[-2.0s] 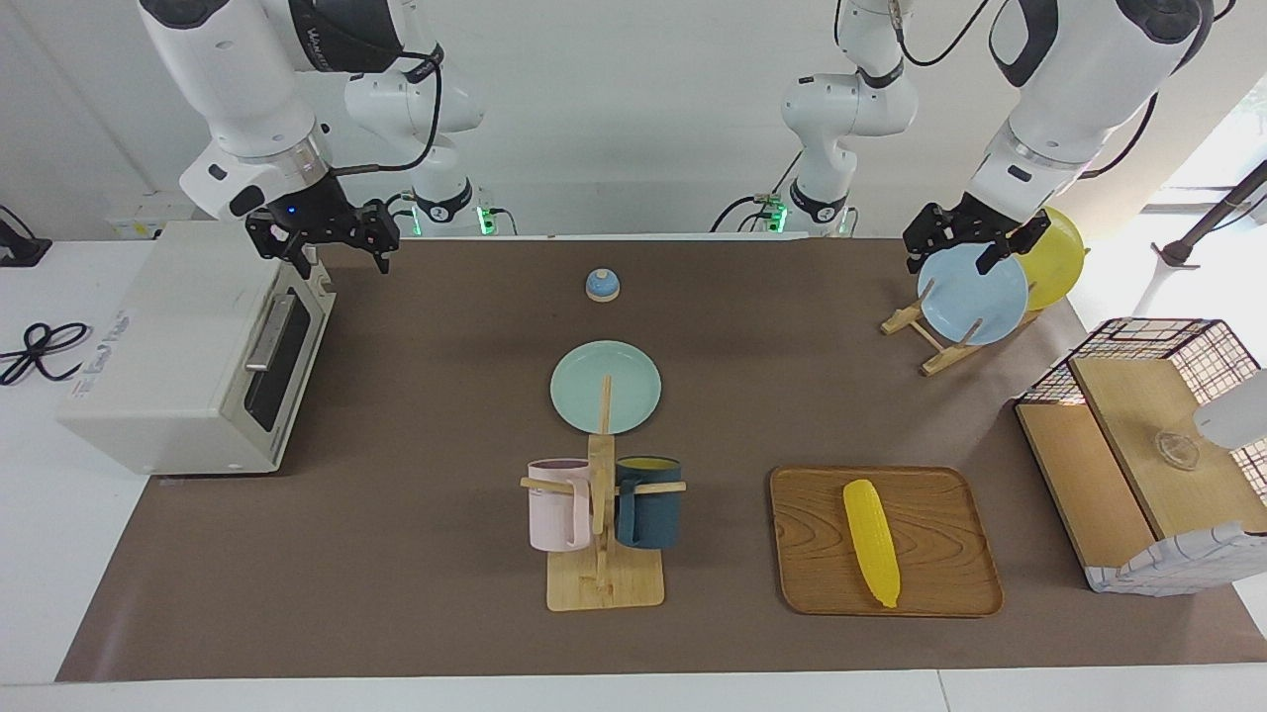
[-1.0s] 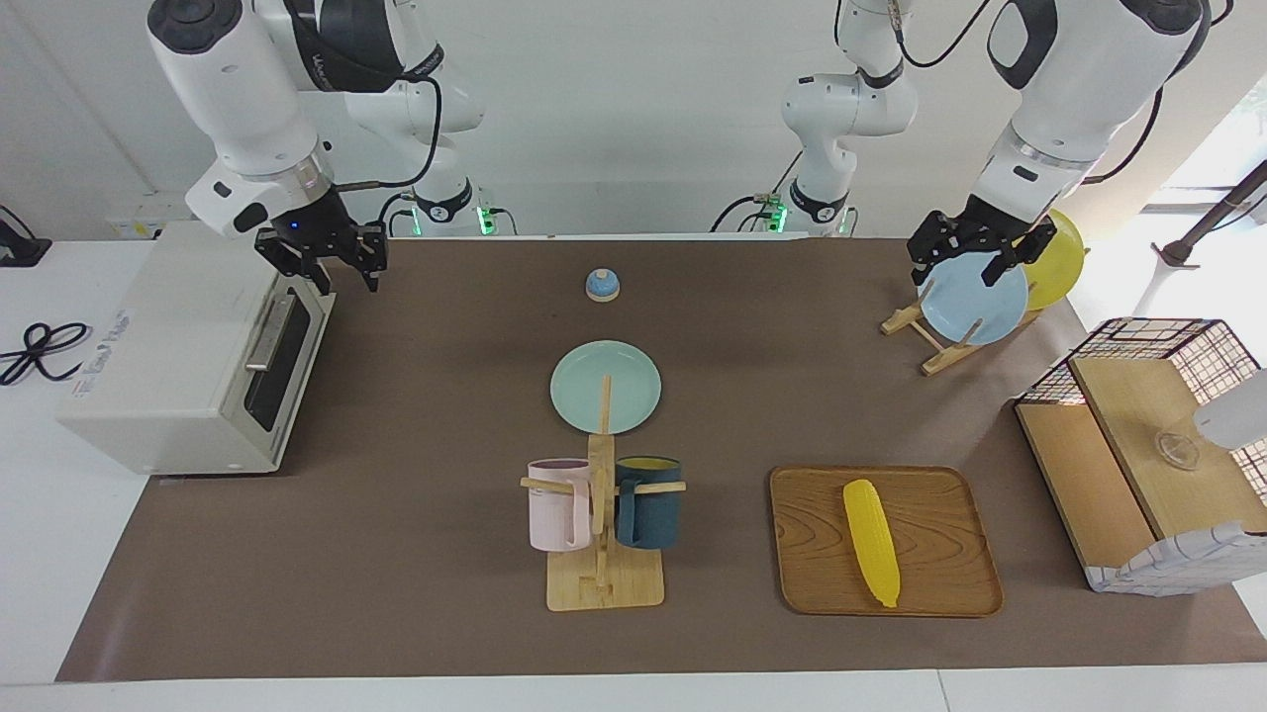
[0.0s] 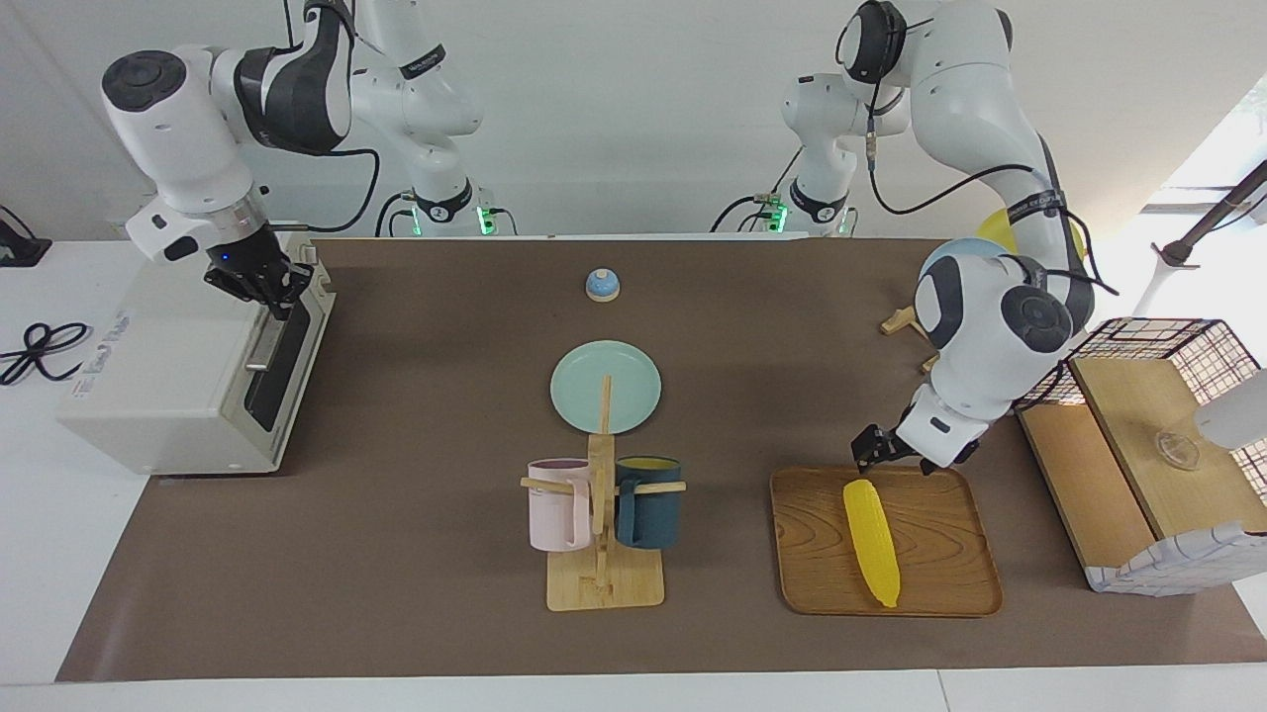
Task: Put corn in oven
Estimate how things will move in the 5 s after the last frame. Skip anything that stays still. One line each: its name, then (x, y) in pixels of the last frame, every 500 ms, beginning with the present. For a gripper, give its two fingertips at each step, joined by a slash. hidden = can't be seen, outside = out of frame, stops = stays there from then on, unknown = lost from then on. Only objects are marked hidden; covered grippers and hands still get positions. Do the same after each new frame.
yellow corn cob: (871, 540) (871, 540) (871, 540) (871, 540) (873, 542) (867, 538) (850, 484) (764, 396) (666, 379) (621, 383) (612, 385)
oven door with glass window: (283, 358) (283, 358) (283, 358) (287, 360) (283, 358) (283, 358) (283, 358) (283, 358) (287, 359) (301, 363) (322, 375)
robot's left gripper: (868, 471)/(926, 471) (855, 506)/(913, 507) (849, 522)/(907, 525) (842, 540)/(900, 545) (844, 535)/(894, 540) (849, 533)/(883, 536) (846, 485)/(882, 485) (738, 389)/(772, 388) (640, 376)/(672, 377) (596, 386)/(626, 388) (591, 385)/(621, 387)
robot's right gripper: (282, 316)/(282, 316) (264, 327)/(264, 327) (262, 334)/(262, 334) (284, 338)/(284, 338) (334, 359)/(335, 359) (318, 343)/(318, 343) (273, 340)/(274, 340) (272, 340)/(273, 340) (277, 341)/(278, 341) (324, 352)/(325, 352) (369, 373)/(369, 373)

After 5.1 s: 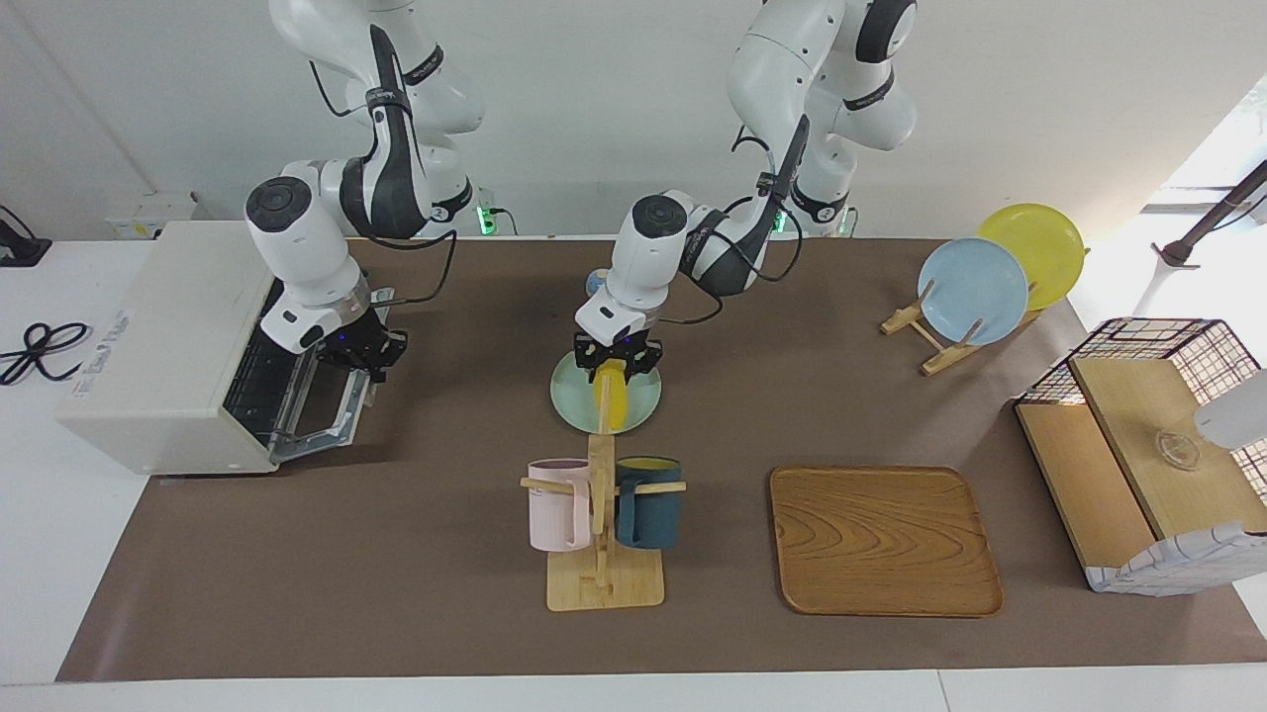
yellow corn cob: (612, 386) (606, 384) (606, 384) (606, 384) (606, 384) (606, 384) (606, 384) (606, 384) (606, 384) (589, 381) (519, 364)
light green plate: (606, 386) (606, 386) (606, 386) (606, 386) (606, 386) (606, 386) (606, 386) (606, 386) (606, 386) (591, 383) (524, 367)
robot's left gripper: (591, 385)/(621, 387) (588, 383)/(639, 386) (700, 399)/(754, 398) (828, 406)/(887, 402) (903, 336)/(966, 334) (897, 295)/(961, 293) (897, 283)/(962, 283) stops
robot's right gripper: (378, 379)/(378, 379) (392, 390)/(393, 390) (402, 402)/(402, 402) (413, 404)/(414, 404) (445, 385)/(485, 384) (558, 357)/(598, 357) (644, 357)/(679, 357) (645, 372)/(674, 372) (646, 378)/(668, 378) (644, 379)/(648, 379) (582, 365)/(584, 365)

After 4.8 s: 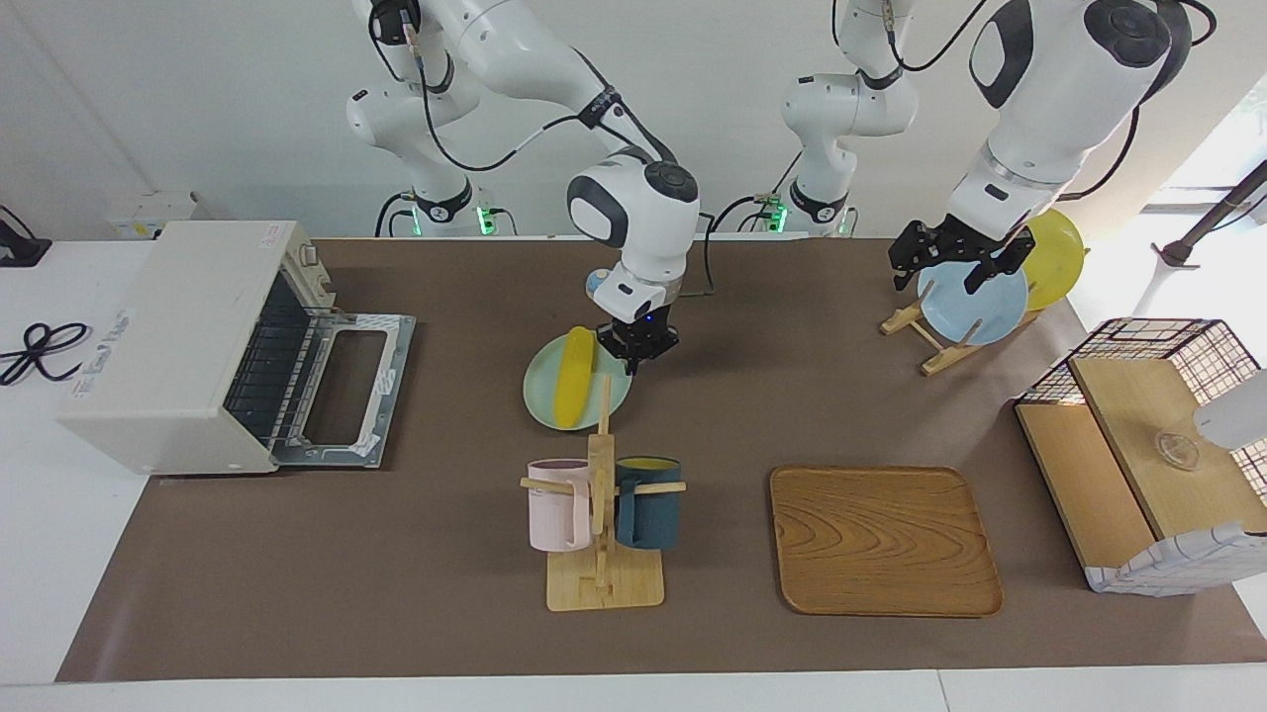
yellow corn cob: (574, 378) (458, 350) (313, 348) (273, 362) (259, 364) (264, 356) (273, 352) (282, 353) (292, 354) stops
light green plate: (578, 380) (464, 354) (322, 350) (283, 365) (269, 367) (272, 360) (278, 356) (283, 356) stops
robot's right gripper: (628, 373)/(629, 373) (526, 353)/(528, 353) (383, 350)/(385, 350) (323, 367)/(324, 367) (323, 361)/(325, 361) (320, 357)/(323, 358) (311, 356)/(333, 358) (307, 346)/(331, 348) (306, 292)/(350, 293) (281, 252)/(352, 254) (275, 255)/(347, 257)

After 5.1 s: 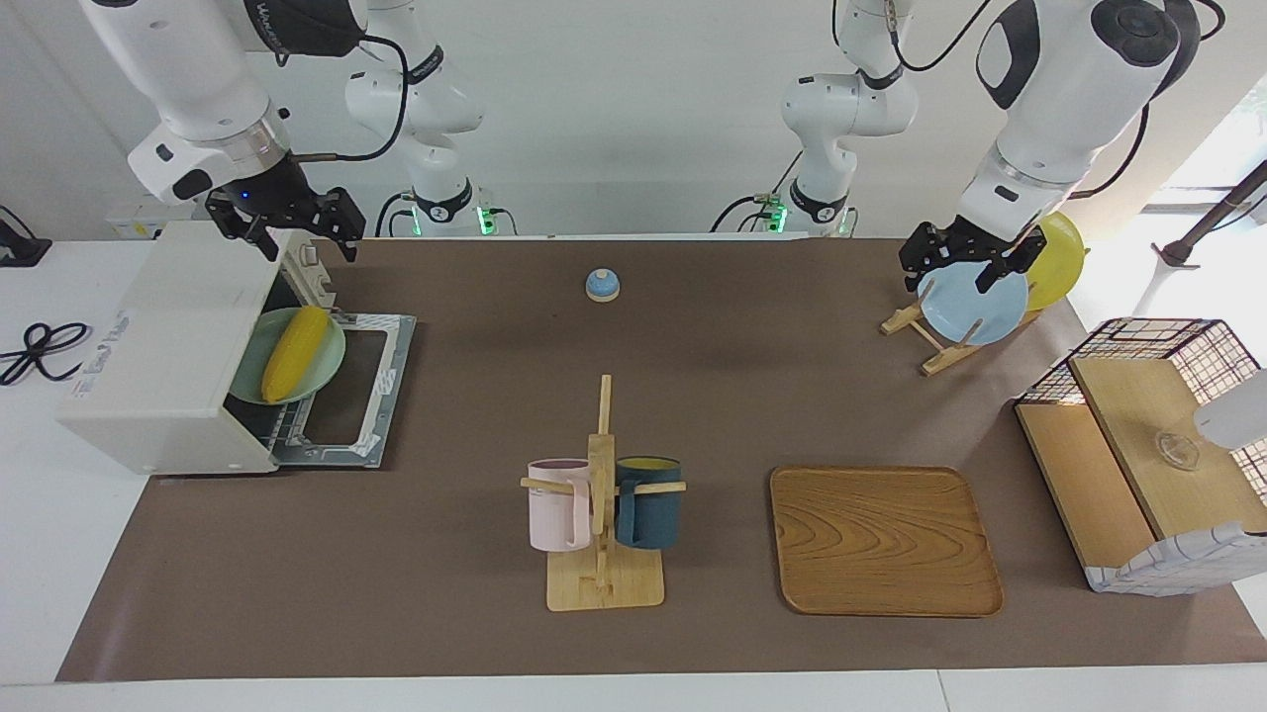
yellow corn cob: (295, 354) (295, 354) (295, 354) (295, 354) (295, 354) (295, 354) (295, 354) (295, 354) (289, 354) (263, 352) (238, 354)
light green plate: (289, 356) (289, 356) (289, 356) (289, 356) (289, 356) (289, 356) (289, 356) (289, 356) (284, 355) (262, 353) (234, 354)
oven door with glass window: (346, 390) (346, 390) (346, 390) (346, 390) (346, 390) (346, 390) (346, 390) (346, 390) (340, 386) (316, 371) (289, 359)
robot's right gripper: (276, 255)/(349, 257) (275, 255)/(348, 256) (274, 256)/(347, 257) (274, 256)/(347, 257) (317, 317)/(386, 314) (381, 376)/(437, 372) (420, 386)/(432, 385) (425, 384)/(425, 384) (405, 384)/(405, 384) (361, 355)/(361, 355) (280, 329)/(281, 329)

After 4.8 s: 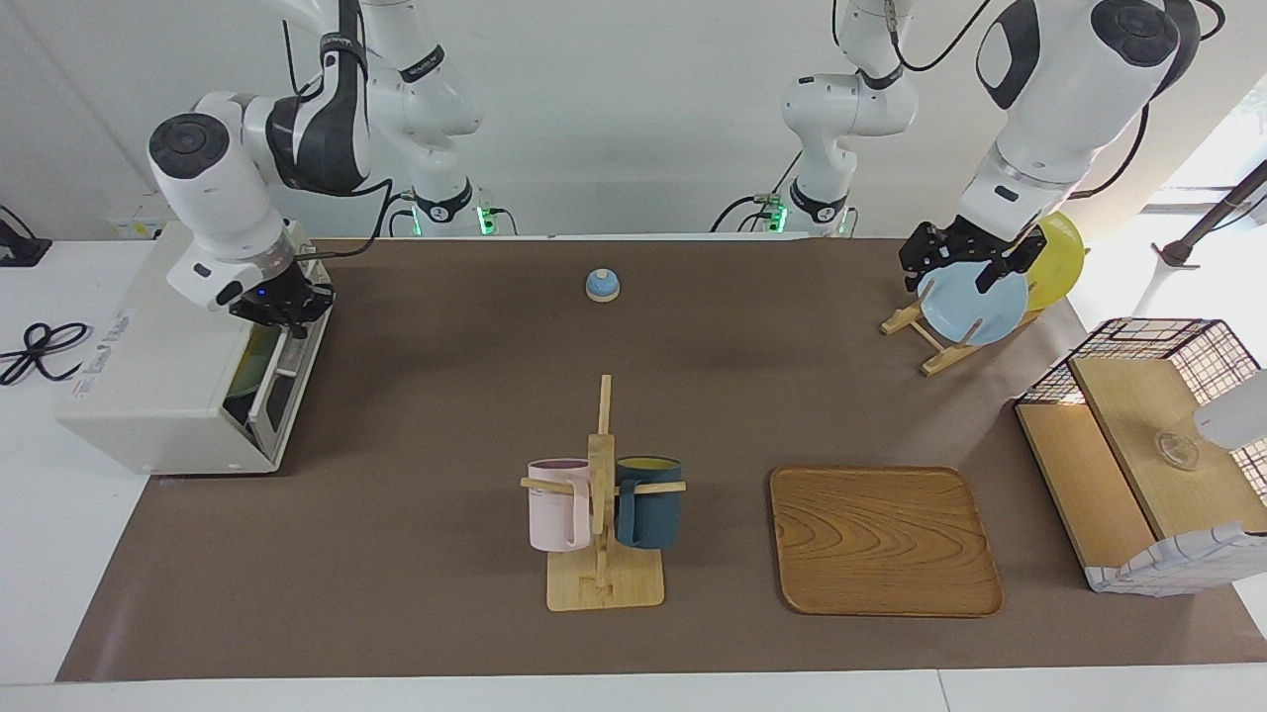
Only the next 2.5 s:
robot's right gripper: (301, 334)/(302, 334) (277, 304)/(278, 304) (282, 258)/(294, 256) (276, 231)/(344, 227) stops

